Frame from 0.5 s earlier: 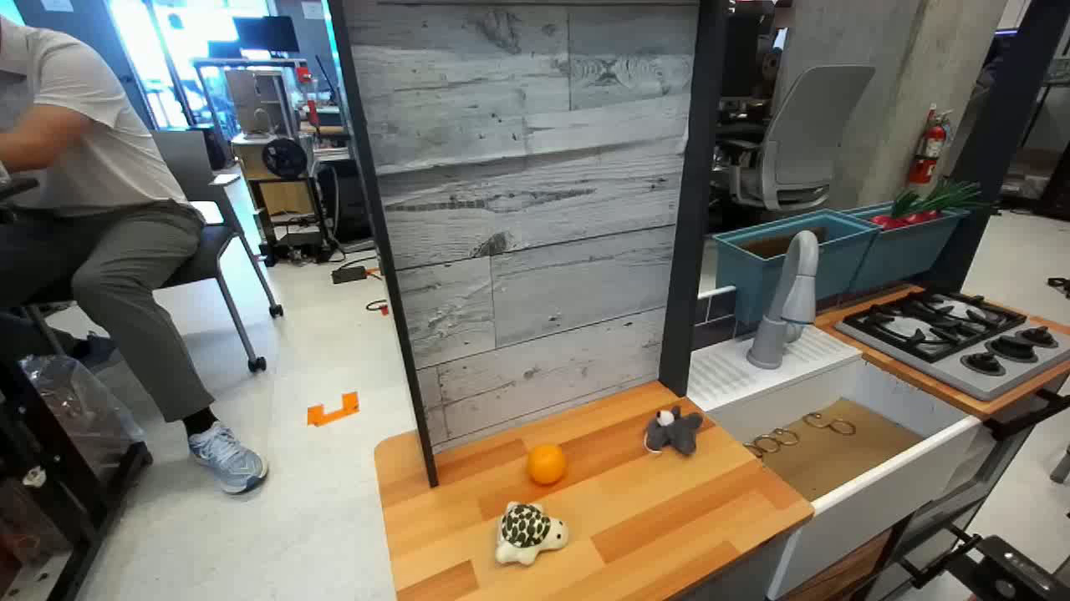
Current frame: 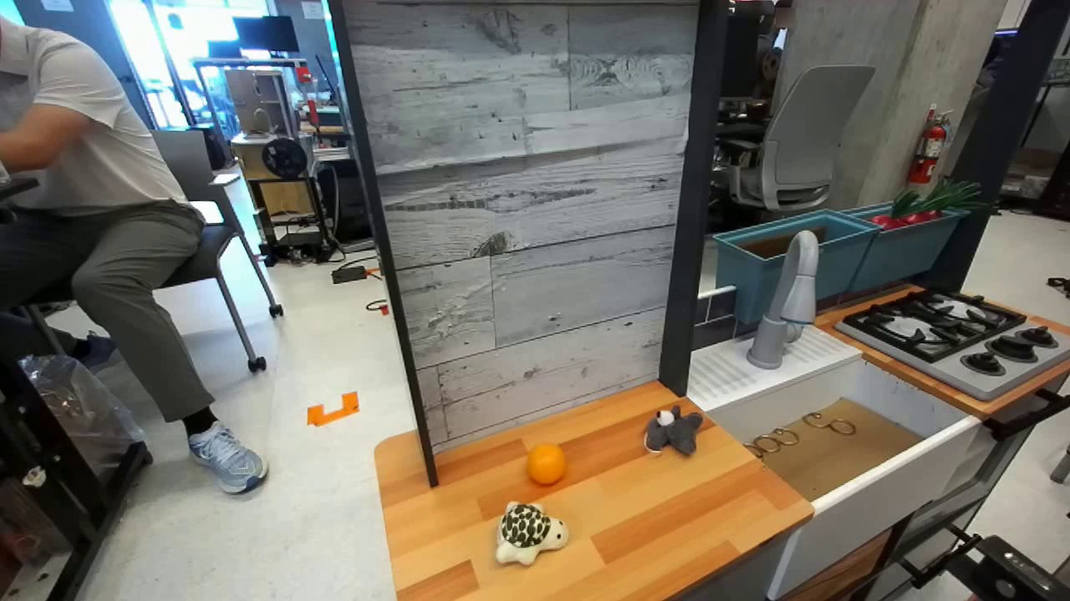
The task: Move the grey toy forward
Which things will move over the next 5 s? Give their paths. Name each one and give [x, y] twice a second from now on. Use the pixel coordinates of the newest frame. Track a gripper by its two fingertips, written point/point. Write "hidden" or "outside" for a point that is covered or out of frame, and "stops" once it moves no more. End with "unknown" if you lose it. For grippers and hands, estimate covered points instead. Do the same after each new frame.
gripper: outside outside outside outside/[999, 159] [910, 244]/[822, 289] [839, 333]/[759, 378] [763, 362]/[691, 392] [699, 387]/[634, 416] [695, 405]/[634, 436] [694, 418]/[651, 443] [674, 435]/[663, 442]

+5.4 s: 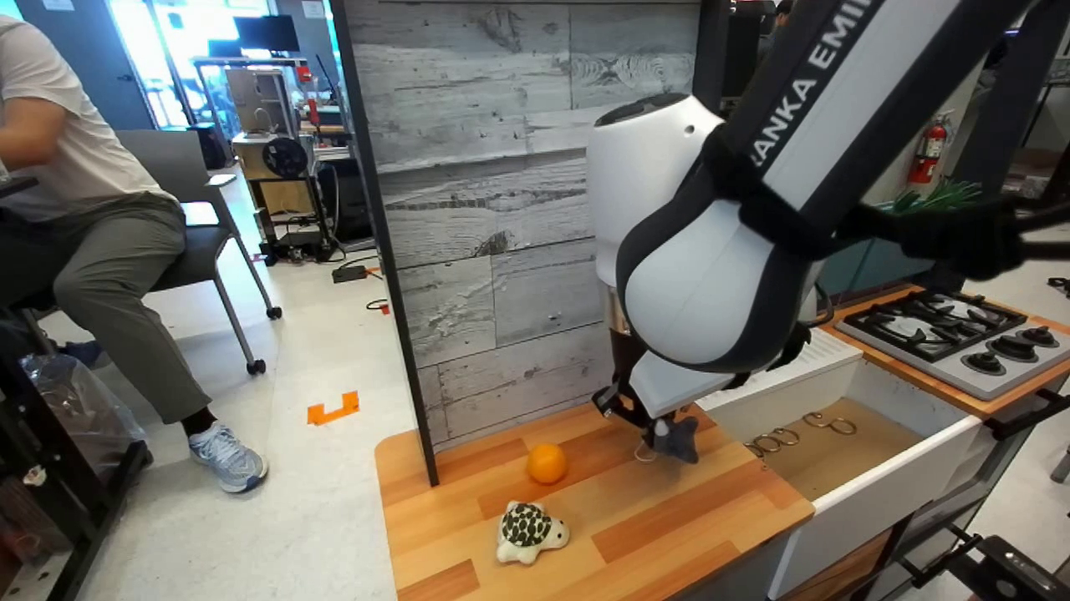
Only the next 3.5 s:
grey plush toy: [672, 436] [673, 498] [690, 511] [699, 521] stops
gripper: [659, 438]/[650, 443] [656, 501]/[647, 507] [673, 513]/[664, 519] [693, 505]/[659, 527] [708, 484]/[639, 527] [745, 466]/[673, 519] [759, 408]/[676, 464] [782, 401]/[696, 461]

